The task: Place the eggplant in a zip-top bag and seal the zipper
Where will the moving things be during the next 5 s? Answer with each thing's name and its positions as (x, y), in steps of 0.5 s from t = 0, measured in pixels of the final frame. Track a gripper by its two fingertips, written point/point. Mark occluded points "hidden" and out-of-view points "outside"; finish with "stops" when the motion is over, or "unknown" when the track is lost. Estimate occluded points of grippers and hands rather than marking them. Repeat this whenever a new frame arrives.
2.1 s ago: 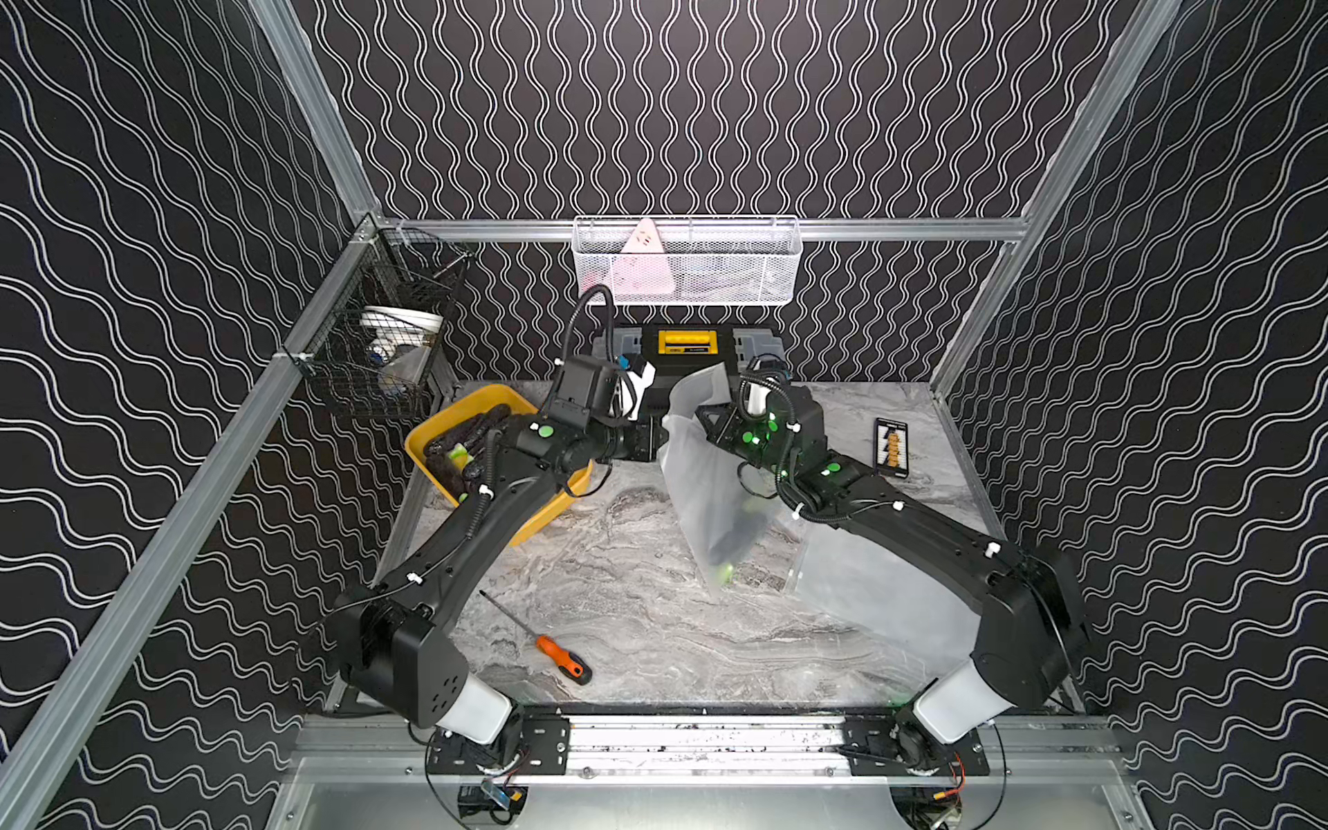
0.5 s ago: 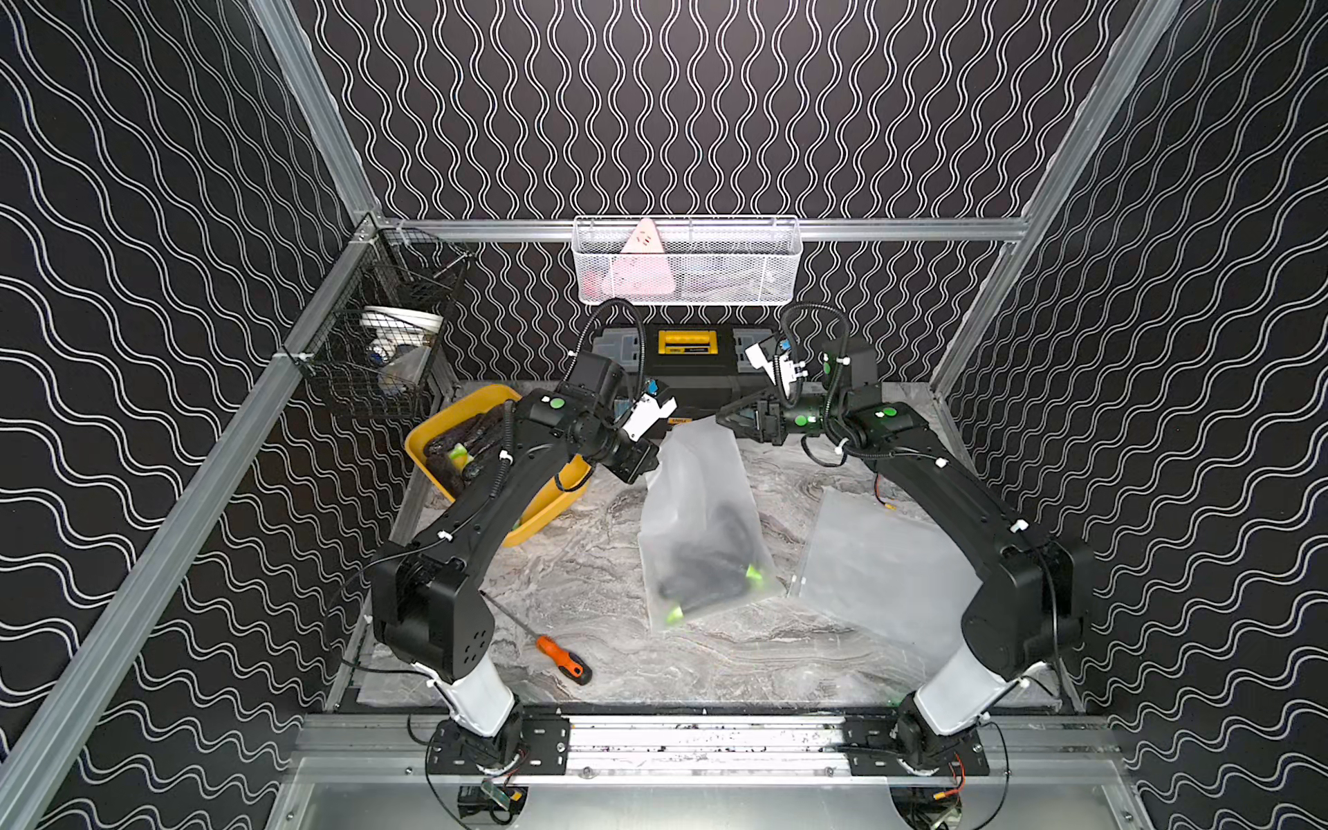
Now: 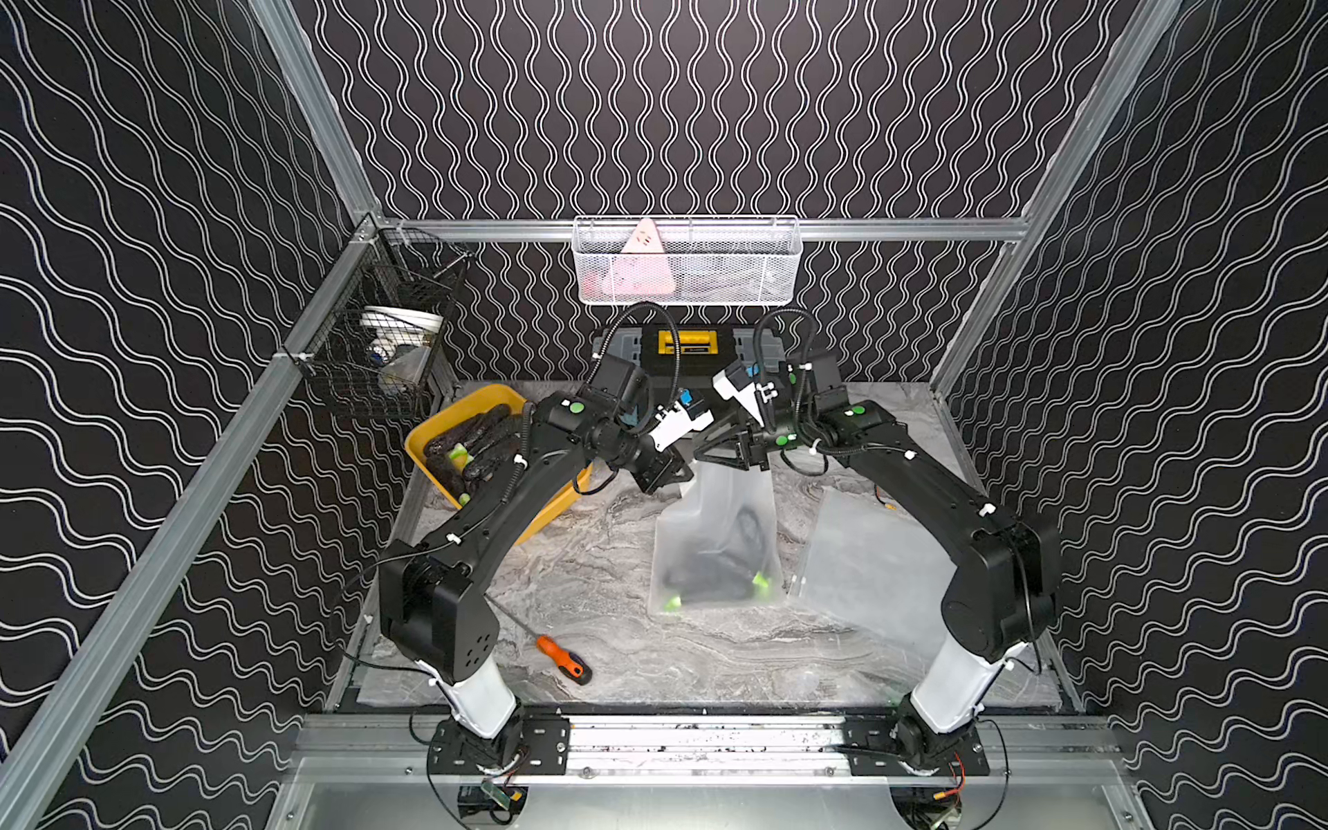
robot's left gripper: (690, 475)/(691, 476) (693, 481)/(693, 482) (695, 488)/(695, 490) (695, 488)/(695, 489) (692, 491)/(693, 492) (691, 489)/(692, 491) (681, 475)/(682, 476) (671, 460)/(672, 461) (658, 447)/(659, 447) stops
robot's right gripper: (696, 454)/(695, 441) (693, 468)/(692, 455) (695, 473)/(693, 455) (699, 477)/(696, 465) (697, 485)/(694, 474) (693, 479)/(691, 472) (702, 468)/(701, 466) (735, 451)/(735, 449) (774, 441)/(775, 440) (789, 439)/(790, 438) (793, 414)/(811, 408)

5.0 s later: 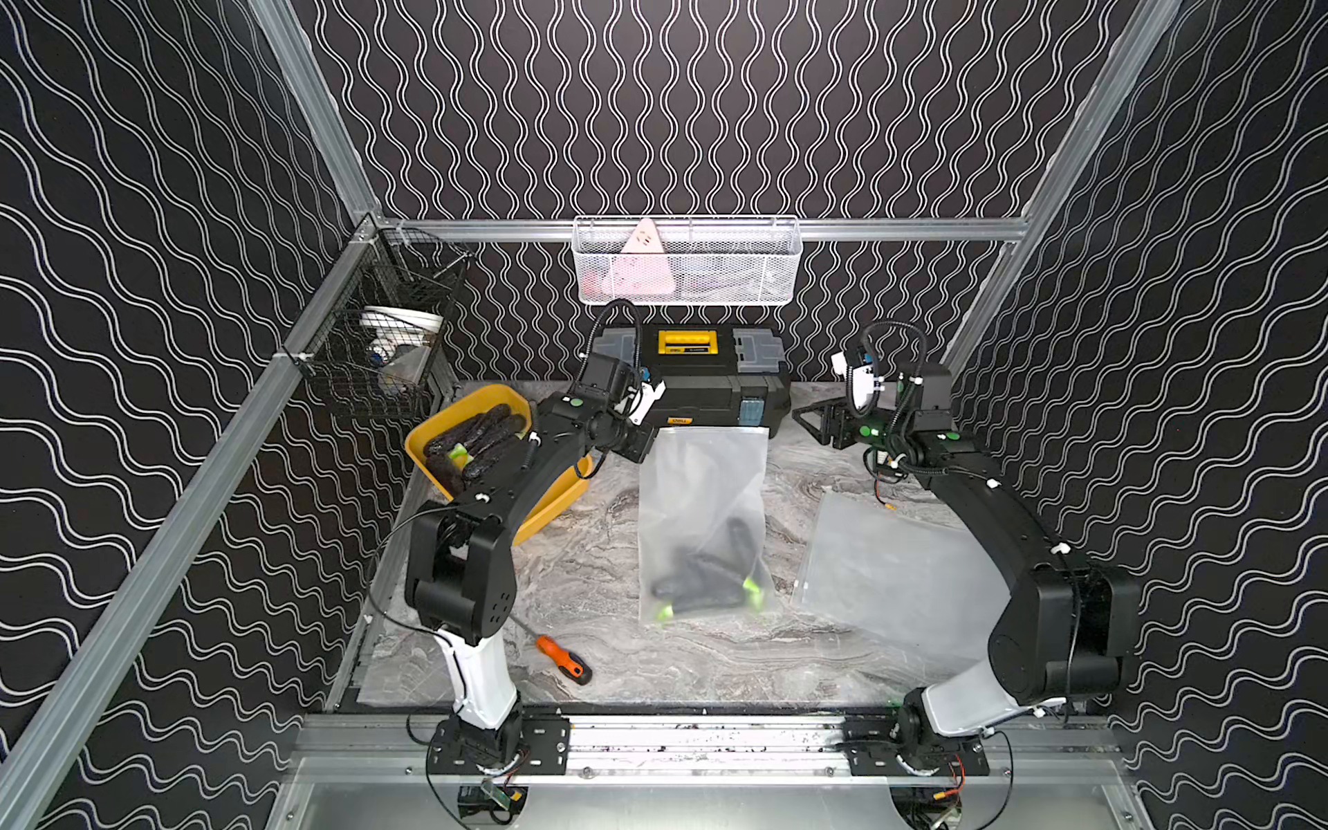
zip-top bag filled with eggplants: (703, 525) (694, 522) (695, 523) (685, 519) (671, 517) (655, 515) stops
robot's left gripper: (649, 442)/(650, 442) (598, 425)/(625, 429) (652, 550)/(678, 554) (628, 549)/(655, 550) (609, 515)/(637, 512) (613, 500)/(641, 497) (612, 499)/(639, 496) (631, 510)/(659, 510) (635, 520)/(664, 520) stops
robot's right gripper: (793, 414)/(811, 408) (753, 460)/(772, 461) (745, 547)/(765, 551) (728, 558)/(748, 563) (703, 522)/(721, 529) (686, 535)/(701, 540) (684, 526)/(701, 532) (808, 523)/(828, 532) (820, 531)/(839, 539) (826, 535)/(829, 536) (816, 527)/(831, 533)

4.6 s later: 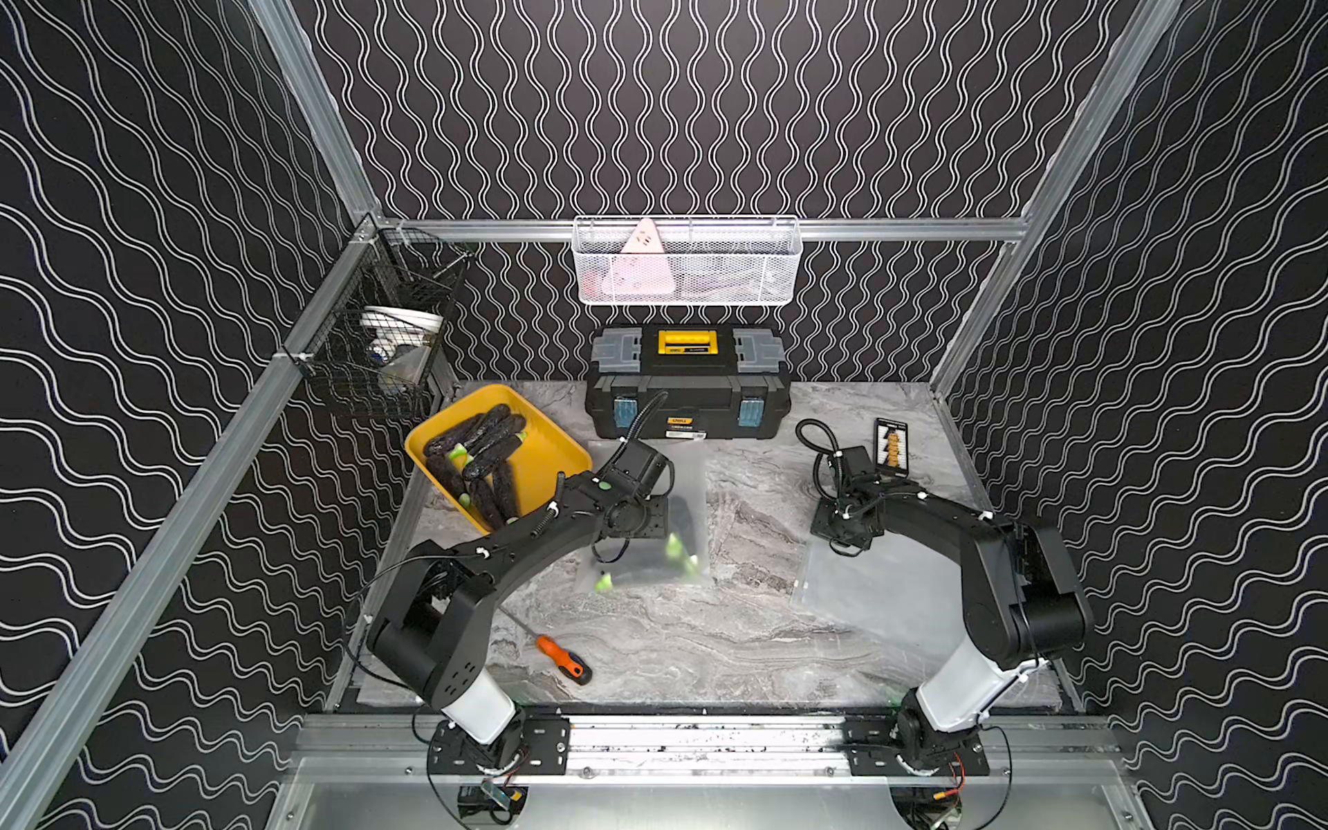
translucent zip-top bag: (896, 575) (896, 575) (893, 573) (861, 563) (833, 553) (820, 551) (808, 548) (815, 557) (840, 560) stops
robot's left gripper: (636, 522)/(664, 522) (640, 521)/(667, 522) (646, 521)/(673, 522) (714, 547)/(732, 547) (733, 551)/(747, 548) (730, 556)/(743, 553) (696, 536)/(710, 533) (646, 530)/(662, 527) stops
robot's right gripper: (827, 533)/(828, 534) (818, 528)/(828, 531) (820, 520)/(821, 520) (767, 520)/(768, 520) (747, 514)/(749, 515) (744, 519)/(751, 524) (730, 521)/(741, 525) (720, 558)/(738, 559) (760, 562)/(780, 563) (755, 546)/(775, 547) (759, 545)/(765, 545)

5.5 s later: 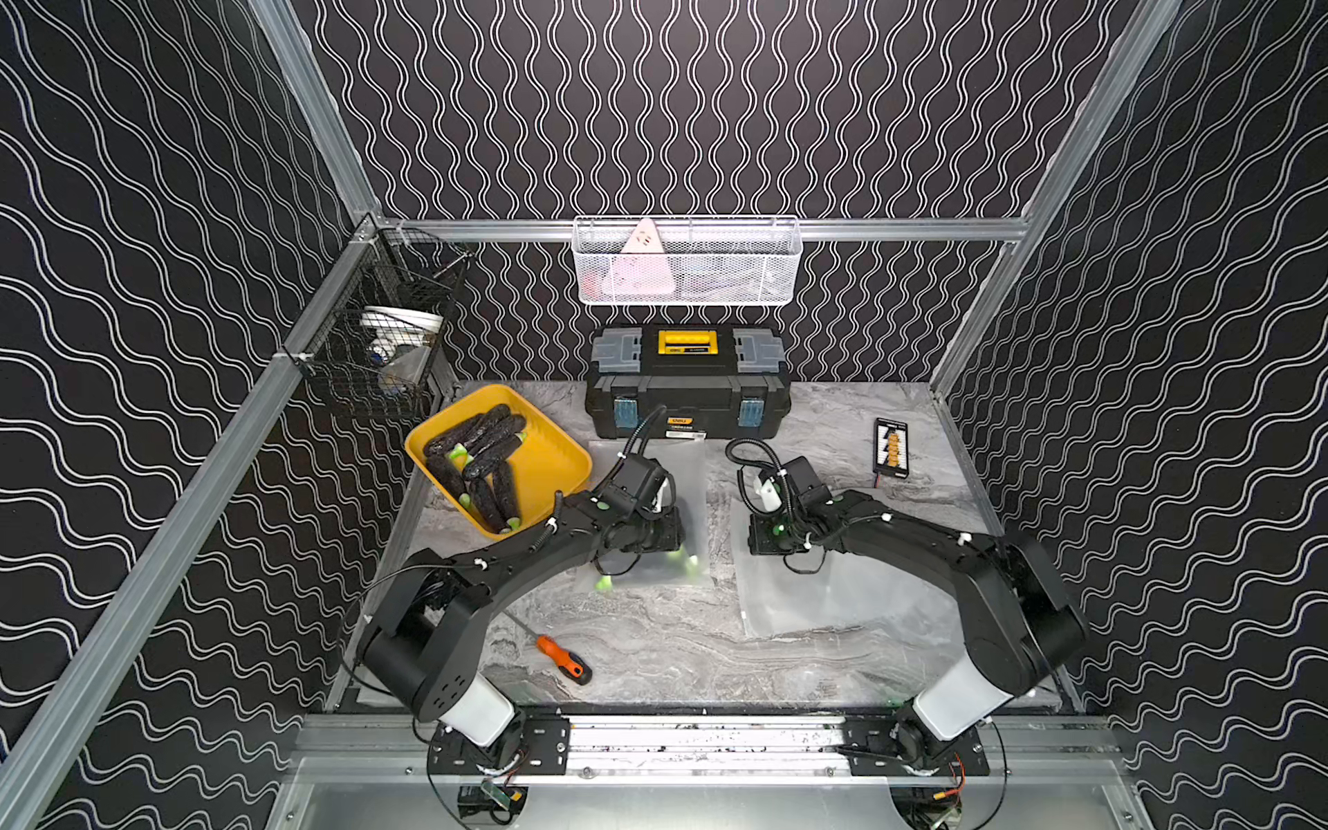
robot's left gripper: (669, 537)/(685, 536) (698, 533)/(711, 530) (704, 529)/(716, 525) (702, 519)/(713, 515) (701, 514)/(712, 510) (700, 515)/(711, 511) (704, 509)/(714, 506) (705, 515)/(714, 513) stops
robot's right gripper: (749, 542)/(749, 542) (735, 524)/(735, 524) (730, 524)/(730, 524) stops

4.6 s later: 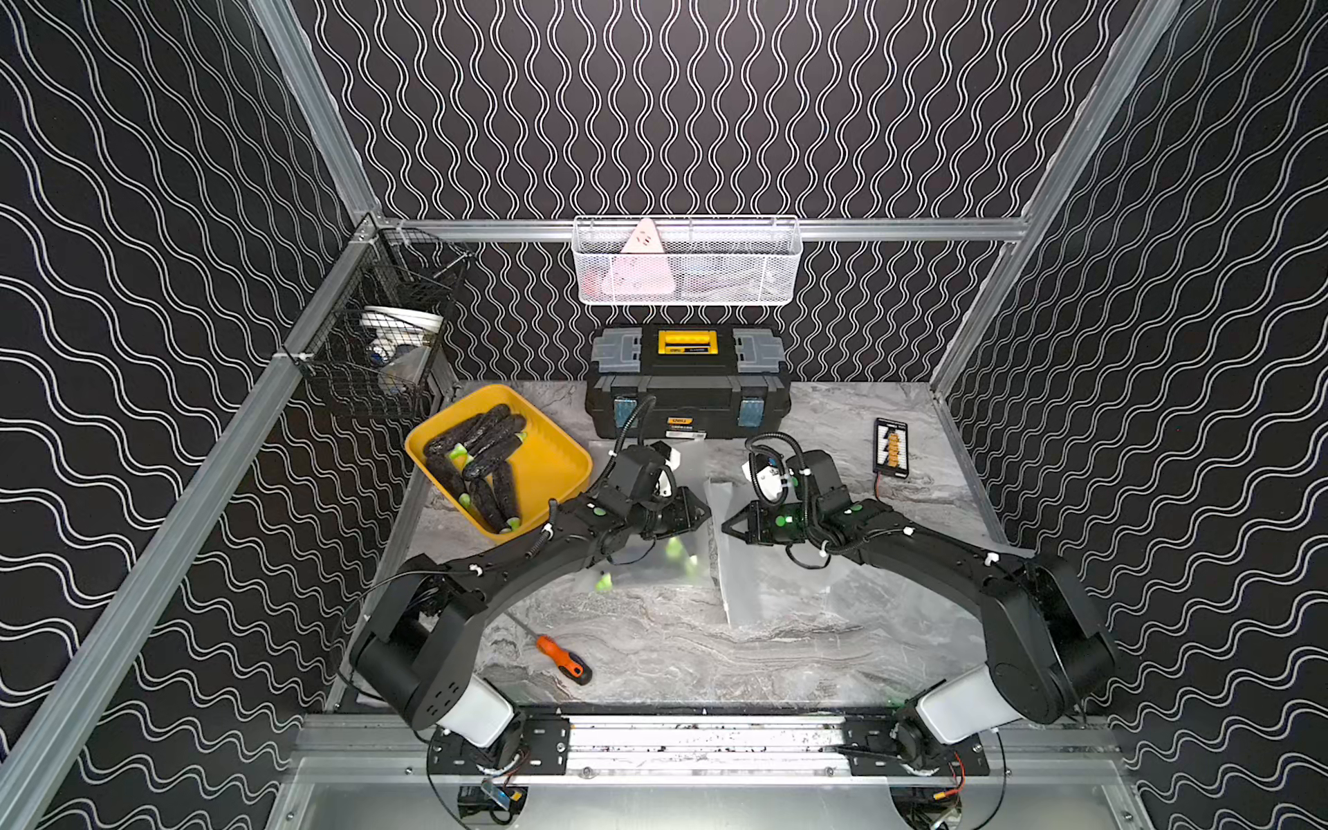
translucent zip-top bag: (805, 554) (805, 554) (803, 554) (800, 553) (795, 549) (799, 546) (800, 546) (801, 546) (799, 535) (791, 526) (769, 531)
robot's left gripper: (701, 515)/(710, 512) (703, 520)/(713, 517) (703, 521)/(711, 519) (702, 523)/(711, 520) (711, 522)/(713, 521) (721, 522)/(722, 521) (721, 525)/(722, 525) (719, 524)/(720, 524) (717, 512)/(718, 512) (713, 501)/(714, 501) (669, 492)/(686, 487)
robot's right gripper: (723, 528)/(723, 528) (721, 529)/(722, 529) (721, 529)/(722, 529) (718, 526)/(719, 526) (712, 517)/(725, 520) (715, 507)/(729, 510) (727, 516)/(741, 518) (724, 534)/(732, 535) (745, 503)/(745, 503) (750, 490)/(751, 491) (727, 504)/(728, 504)

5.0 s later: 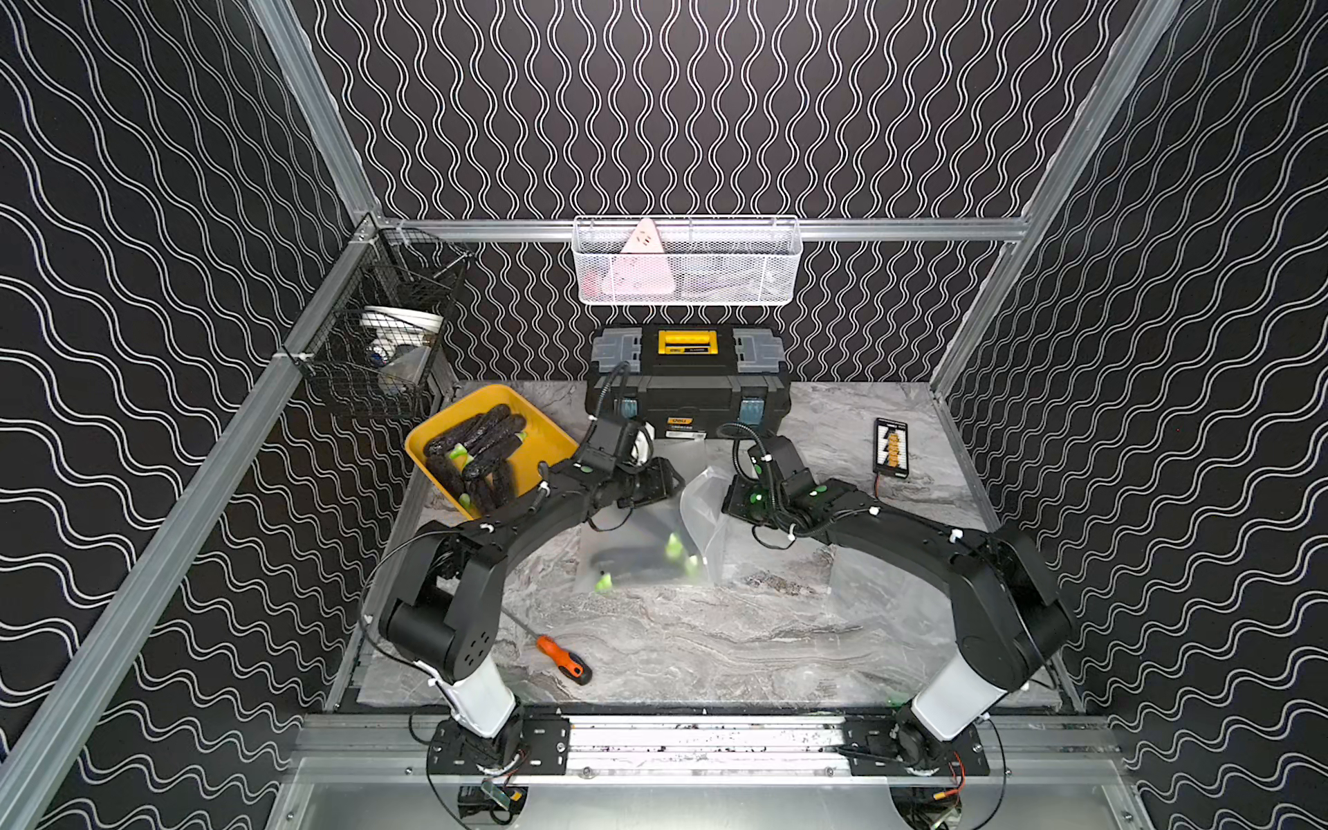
dark eggplant with green stem: (504, 492) (504, 492) (505, 492) (510, 494) (549, 469) (637, 472) (683, 488) (691, 488) (695, 479) (699, 477) (708, 486)
robot's left gripper: (664, 488)/(683, 483) (529, 465)/(555, 451) (499, 476)/(525, 465) (498, 489)/(518, 482) (527, 451)/(544, 446) (655, 461)/(673, 458) (667, 454)/(684, 450) (680, 475)/(697, 473) (682, 463)/(700, 459) (687, 465)/(704, 460) (697, 481)/(723, 477)
robot's right gripper: (726, 501)/(726, 501) (723, 493)/(723, 493) (719, 489)/(720, 489) (717, 490)/(717, 491) (724, 494)/(724, 494) (719, 483)/(719, 484) (716, 494)/(716, 494) (719, 477)/(719, 477) (718, 483)/(719, 483) (720, 477)/(720, 478) (729, 465)/(729, 465)

